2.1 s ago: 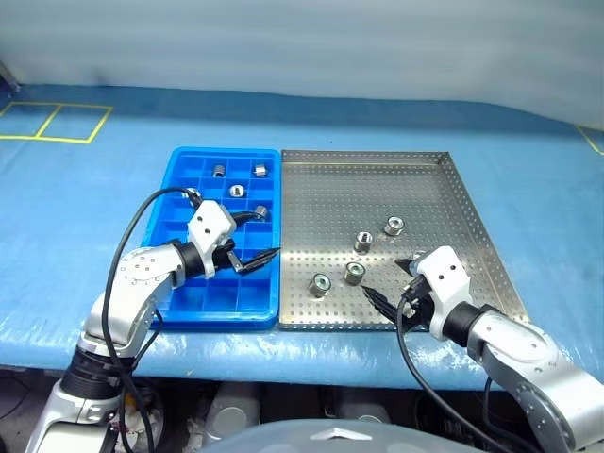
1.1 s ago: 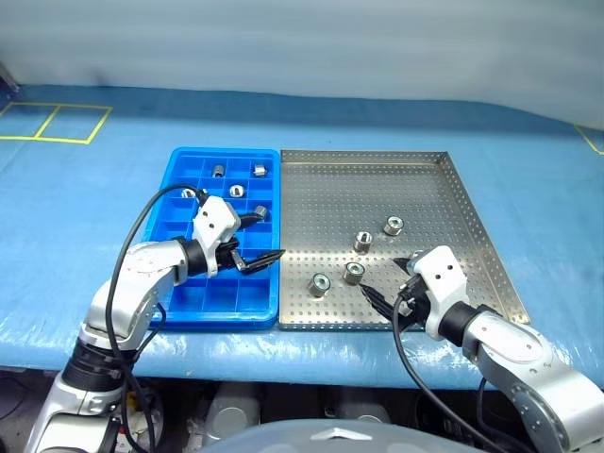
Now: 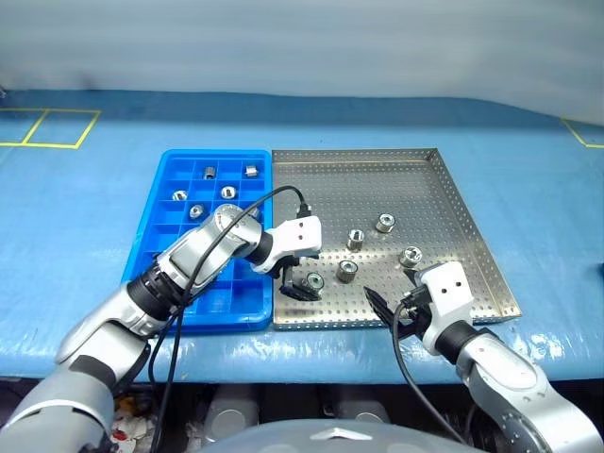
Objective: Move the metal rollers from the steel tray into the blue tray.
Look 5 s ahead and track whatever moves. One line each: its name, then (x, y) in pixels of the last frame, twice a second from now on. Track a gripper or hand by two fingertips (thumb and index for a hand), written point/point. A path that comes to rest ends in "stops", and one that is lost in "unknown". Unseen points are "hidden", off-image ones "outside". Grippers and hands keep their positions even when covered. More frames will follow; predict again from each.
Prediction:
metal roller: (313, 283) (311, 284) (323, 270) (273, 218) hidden hidden hidden hidden (169, 236) (156, 243) (153, 244)
metal roller: (355, 240) (351, 238) (352, 238) (362, 240) hidden hidden (371, 243) (370, 243) (356, 239) (344, 237) (339, 228)
metal roller: (346, 271) (343, 270) (345, 270) (354, 272) hidden hidden (361, 274) (361, 273) (348, 270) (337, 267) (335, 266)
metal roller: (385, 223) (380, 221) (382, 221) (393, 225) (406, 230) (413, 233) (402, 228) (401, 227) (385, 222) (372, 218) (369, 217)
metal roller: (411, 257) (406, 254) (408, 254) (419, 259) (431, 265) (436, 270) (428, 263) hidden hidden (398, 249) (395, 248)
left gripper: (319, 257)/(322, 298) (323, 274)/(319, 310) (331, 262)/(335, 288) (274, 211)/(290, 222) (212, 196)/(234, 198) (186, 210)/(212, 212) (173, 192)/(226, 190) (229, 177)/(279, 185) (321, 196)/(349, 219) (354, 215)/(374, 234) (342, 219)/(354, 232)
right gripper: (363, 286)/(404, 270) (363, 283)/(404, 269) (355, 278)/(396, 261) (335, 270)/(372, 248) (318, 269)/(351, 243) (313, 273)/(345, 245) (326, 274)/(361, 249) (333, 267)/(369, 244) (360, 279)/(403, 263) (380, 284)/(428, 275) (375, 279)/(423, 268)

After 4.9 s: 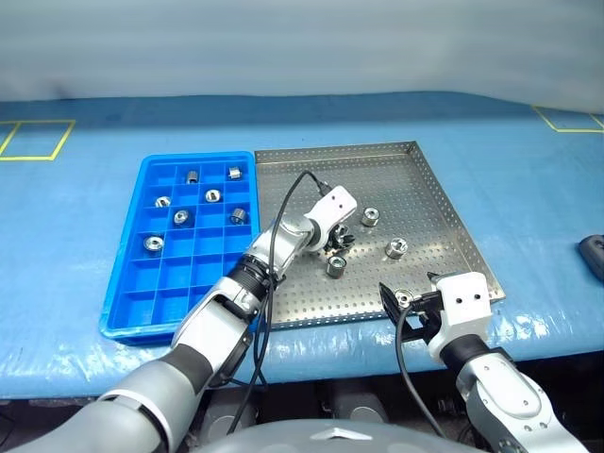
metal roller: (153, 244) (153, 244) hidden hidden (199, 225) hidden (176, 233) (163, 240) (157, 244) hidden hidden
metal roller: (341, 236) (334, 197) (252, 197) (212, 236) (212, 255) hidden hidden (182, 274) (179, 275) (188, 270) (205, 262)
metal roller: (335, 266) (335, 266) hidden (368, 272) (370, 275) hidden (354, 273) (344, 268) (340, 269) (309, 257) (255, 237)
metal roller: (369, 217) (369, 217) (394, 225) (412, 232) (414, 233) (415, 233) (394, 225) (380, 220) (374, 218) (384, 223) (404, 230)
metal roller: (395, 248) (395, 248) (419, 260) (436, 270) (438, 271) (439, 272) (419, 260) (406, 252) (400, 250) (410, 255) (429, 266)
left gripper: (343, 226)/(355, 240) (336, 190)/(351, 200) (247, 190)/(271, 198) (205, 227)/(229, 235) (205, 244)/(227, 251) (241, 196)/(273, 223) (300, 212)/(327, 245) (336, 234)/(356, 267) (343, 255)/(356, 279) (309, 246)/(324, 265) (254, 224)/(272, 241)
right gripper: (379, 282)/(428, 273) (360, 264)/(404, 247) (290, 277)/(320, 242) (270, 285)/(293, 244) (271, 289)/(295, 250) (303, 268)/(334, 237) (359, 282)/(399, 263) (366, 295)/(409, 280) (369, 292)/(414, 279) (340, 282)/(379, 262) (294, 273)/(322, 240)

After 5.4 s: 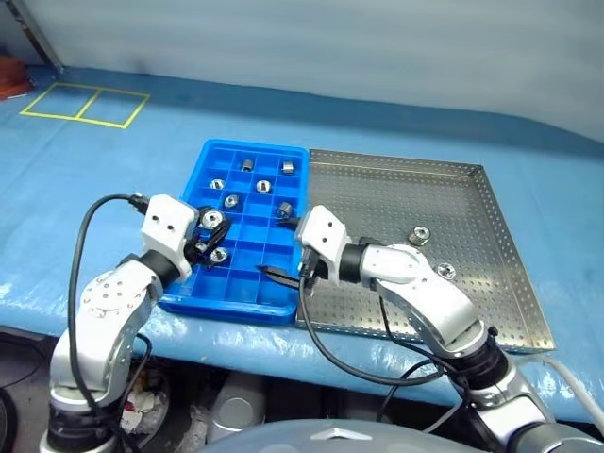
metal roller: hidden hidden (238, 212) (241, 212) (213, 220) (159, 241) (158, 242) (162, 240) (163, 240) (166, 238) (177, 233)
metal roller: (218, 255) (236, 250) (248, 247) (251, 246) (238, 249) hidden (180, 273) (183, 272) (184, 272) (186, 271) hidden
metal roller: (212, 220) (198, 246) (197, 263) (209, 266) (186, 281) (140, 311) (140, 312) (144, 310) (144, 310) (146, 307) hidden
metal roller: (419, 236) (440, 247) (458, 257) (462, 261) (431, 244) (378, 220) (375, 219) (380, 220) (379, 221) (357, 201) (323, 191)
metal roller: (444, 274) (463, 288) (477, 301) (481, 305) (455, 284) (403, 254) (402, 251) hidden hidden hidden hidden
left gripper: (210, 207)/(230, 221) (191, 236)/(215, 244) (187, 245)/(217, 254) (201, 210)/(238, 229) (247, 193)/(283, 214) (301, 203)/(332, 230) (316, 229)/(344, 261) (318, 237)/(348, 271) (320, 235)/(350, 269) (308, 217)/(339, 250) (260, 207)/(297, 233)
right gripper: (257, 266)/(277, 223) (246, 276)/(263, 229) (244, 276)/(263, 230) (257, 271)/(278, 228) (304, 258)/(336, 227) (366, 248)/(410, 237) (389, 229)/(433, 226) (368, 210)/(415, 210) (370, 211)/(397, 211) (347, 197)/(368, 191) (311, 190)/(331, 179)

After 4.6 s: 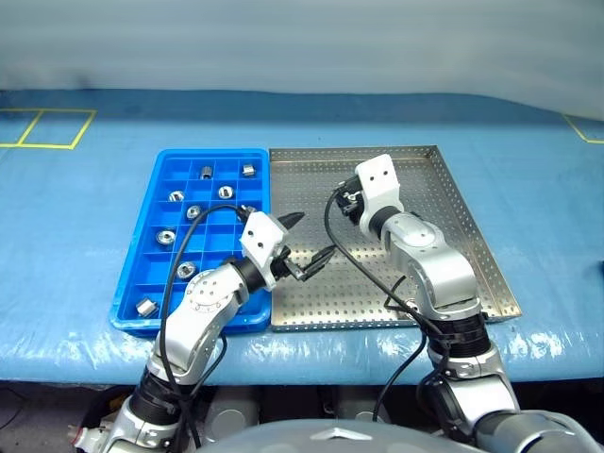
metal roller: (166, 238) (179, 231) (210, 220) (227, 214) (235, 211) (185, 227) (168, 236) (168, 236) hidden (190, 226) (205, 222)
metal roller: (186, 271) hidden (224, 253) (239, 248) (245, 246) (202, 261) (188, 269) (188, 269) hidden hidden hidden
metal roller: (352, 196) (315, 190) (278, 205) (275, 221) (282, 227) hidden (218, 239) (218, 239) (226, 237) (238, 233) (252, 231)
metal roller: hidden hidden (450, 280) (467, 293) (477, 299) hidden (410, 256) (413, 256) (369, 228) (321, 206) (313, 225)
metal roller: (410, 309) hidden (447, 335) (460, 350) (466, 357) (426, 322) (411, 310) (412, 310) (417, 315) hidden hidden
left gripper: (305, 213)/(336, 245) (249, 206)/(287, 230) (211, 213)/(255, 233) (212, 213)/(257, 234) (230, 205)/(271, 228) (278, 208)/(312, 237) (306, 219)/(337, 251) (311, 227)/(342, 261) (272, 219)/(308, 248) (227, 212)/(266, 236) (231, 215)/(269, 240)
right gripper: (341, 193)/(361, 186) (303, 190)/(323, 177) (266, 207)/(285, 194) (261, 224)/(282, 210) (275, 210)/(310, 190) (370, 201)/(417, 196) (386, 238)/(435, 237) (400, 250)/(426, 248) (356, 227)/(381, 220) (305, 210)/(331, 197) (297, 226)/(325, 209)

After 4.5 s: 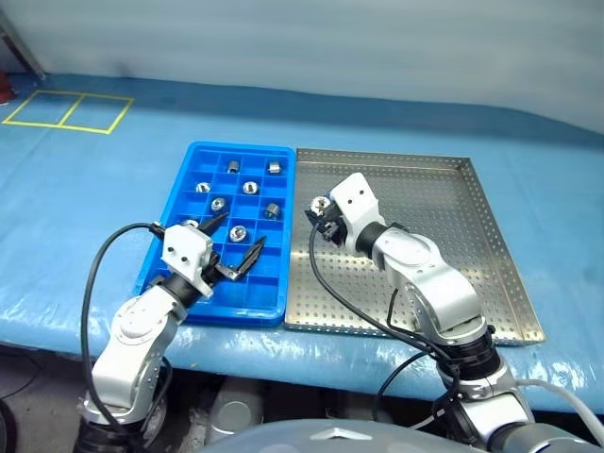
metal roller: (190, 226) (205, 222) (219, 217) (231, 213) (202, 222) (166, 237) (150, 246) (137, 254) (116, 268) (100, 281) (97, 285)
metal roller: hidden hidden hidden (243, 248) (226, 254) hidden hidden (161, 289) (146, 300) (133, 312) (133, 316)
metal roller: hidden hidden hidden hidden hidden hidden hidden (122, 330) (107, 346) (95, 361) (93, 366)
metal roller: (238, 233) (252, 231) (265, 229) (277, 227) (262, 229) hidden hidden (195, 250) (179, 258) (166, 266) (164, 269)
metal roller: (321, 206) (313, 225) (306, 243) (296, 256) (283, 257) hidden (240, 267) hidden hidden hidden hidden
metal roller: hidden hidden hidden hidden hidden hidden (399, 301) (390, 296) (375, 288) hidden hidden
left gripper: (227, 212)/(266, 236) (231, 215)/(269, 240) (234, 218)/(272, 243) (239, 222)/(277, 248) (260, 215)/(293, 245) (306, 210)/(328, 247) (351, 228)/(351, 271) (371, 242)/(357, 283) (384, 257)/(358, 292) (390, 267)/(351, 295) (379, 273)/(355, 291)
right gripper: (305, 210)/(331, 197) (297, 226)/(325, 209) (290, 241)/(318, 220) (284, 254)/(314, 228) (312, 245)/(346, 225) (354, 265)/(398, 251) (372, 299)/(419, 286) (394, 315)/(445, 308) (394, 306)/(446, 303) (390, 299)/(441, 299) (387, 299)/(441, 300)

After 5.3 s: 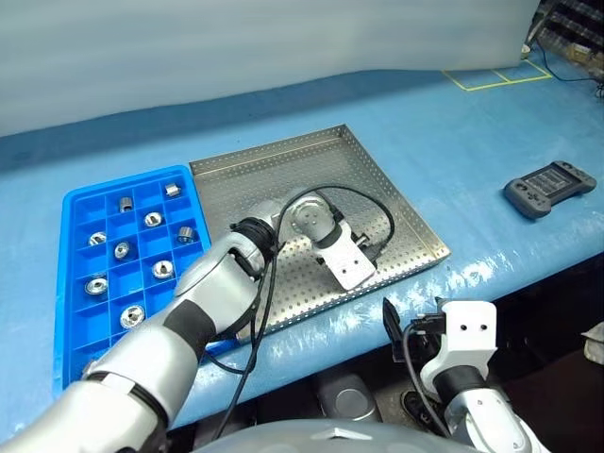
metal roller: (96, 286) (112, 274) hidden hidden hidden hidden (195, 228) stops
metal roller: (132, 317) (142, 306) (170, 289) (198, 271) (208, 266) (212, 264) (215, 263) hidden hidden (215, 263) (215, 263)
metal roller: (92, 368) hidden hidden (163, 301) hidden hidden hidden hidden hidden hidden hidden
metal roller: (162, 270) hidden hidden (239, 238) (243, 237) (247, 235) stops
metal roller: hidden hidden hidden (266, 262) (269, 262) (273, 262) (276, 262) (276, 263) (276, 263) (277, 263) (254, 229)
metal roller: hidden (349, 232) (307, 222) (265, 212) (246, 233) (240, 260) (235, 280) (237, 294) (239, 298) stops
left gripper: (372, 260)/(354, 277) (364, 226)/(351, 247) (315, 211)/(313, 235) (266, 197)/(275, 223) (247, 218)/(257, 243) (241, 246)/(252, 270) (237, 263)/(248, 288) (238, 259)/(254, 296) (229, 247)/(251, 285) (213, 230)/(243, 260) (214, 232)/(243, 262)
right gripper: (384, 297)/(436, 297) (365, 277)/(413, 272) (342, 264)/(384, 251) (318, 250)/(355, 230) (299, 251)/(332, 226) (287, 258)/(317, 229) (279, 267)/(306, 235) (276, 282)/(302, 247) (281, 288)/(308, 253) (293, 288)/(320, 255) (294, 288)/(321, 256)
hand on the right: outside outside outside outside outside outside outside outside outside (281, 259)/(267, 254) (255, 235)/(247, 221)

